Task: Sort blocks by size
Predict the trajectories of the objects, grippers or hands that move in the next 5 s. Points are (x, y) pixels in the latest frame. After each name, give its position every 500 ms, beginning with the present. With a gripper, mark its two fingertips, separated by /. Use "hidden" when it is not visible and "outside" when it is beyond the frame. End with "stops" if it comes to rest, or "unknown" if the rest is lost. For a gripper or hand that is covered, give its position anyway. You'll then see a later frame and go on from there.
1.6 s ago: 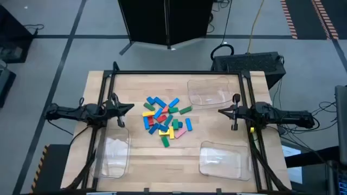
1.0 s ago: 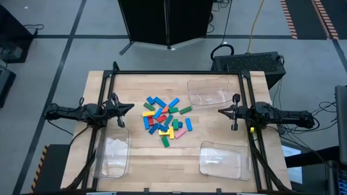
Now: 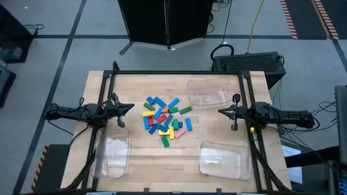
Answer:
robot's left gripper: (134, 105)/(134, 105) (134, 105)/(134, 105) (134, 105)/(134, 105) (133, 104)/(133, 104) (132, 102)/(132, 104) (132, 98)/(133, 101) (134, 101)/(134, 104) stops
robot's right gripper: (218, 111)/(218, 110) (218, 110)/(218, 110) (219, 110)/(219, 110) (219, 110)/(219, 110) (218, 107)/(218, 107) (212, 101)/(212, 100) (194, 101)/(195, 98) (185, 97)/(186, 95) (174, 99)/(175, 97) (173, 101)/(173, 99) (176, 103)/(176, 101)

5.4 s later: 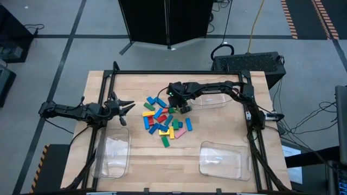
blue block: (173, 102) (173, 102) (173, 102) (173, 102) (173, 102) (173, 102) (173, 97) (173, 93) (181, 88) (193, 84) (202, 91)
robot's right gripper: (178, 103)/(176, 97) (178, 103)/(176, 96) (178, 104)/(175, 97) (177, 102)/(175, 98) (177, 102)/(175, 98) (178, 102)/(177, 98) (177, 101)/(176, 98) (177, 95)/(176, 92) (186, 88)/(186, 85) (200, 85)/(200, 82) (210, 96)/(211, 93)

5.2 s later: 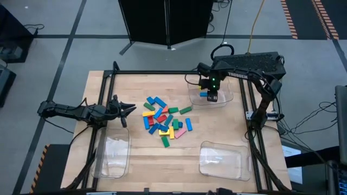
robot's right gripper: (211, 96)/(211, 93) (210, 94)/(211, 90) (209, 94)/(210, 89) (207, 91)/(208, 87) (198, 96)/(198, 91) (189, 104)/(188, 99) (183, 110)/(181, 105) (184, 114)/(182, 109) (185, 113)/(184, 108) (187, 111)/(186, 110) (189, 104)/(189, 102)

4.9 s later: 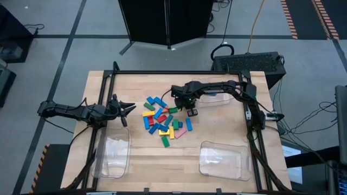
robot's right gripper: (189, 105)/(188, 104) (192, 100)/(192, 98) (191, 92)/(191, 90) (199, 84)/(199, 82) (208, 88)/(209, 86) (211, 94)/(212, 93) (210, 95)/(211, 91) (211, 91)/(212, 87) (205, 89)/(207, 85) (202, 112)/(202, 107) (205, 111)/(205, 106)

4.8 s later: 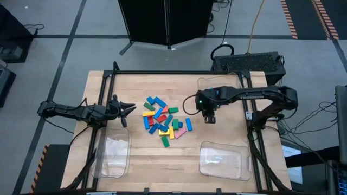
blue block: (189, 124) (189, 124) (189, 124) (189, 124) (189, 124) (189, 124) (190, 123) (192, 122) (194, 119) (200, 103) (211, 87)
robot's right gripper: (204, 113)/(204, 108) (206, 106)/(206, 102) (206, 102)/(206, 97) (193, 114)/(195, 110) (189, 120)/(192, 117) (186, 123)/(190, 120) (188, 125)/(191, 122) (190, 124)/(191, 123) (189, 116)/(190, 115) (197, 98)/(198, 97) (206, 85)/(207, 84)

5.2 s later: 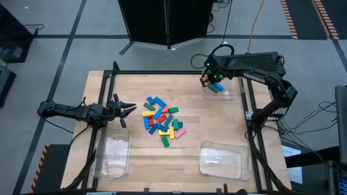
robot's right gripper: (211, 80)/(212, 79) (218, 79)/(220, 79) (218, 79)/(220, 78) (216, 79)/(219, 78) (206, 85)/(208, 83) (187, 100)/(187, 97) (182, 119)/(181, 116) (182, 130)/(180, 126) (183, 135)/(180, 129) stops

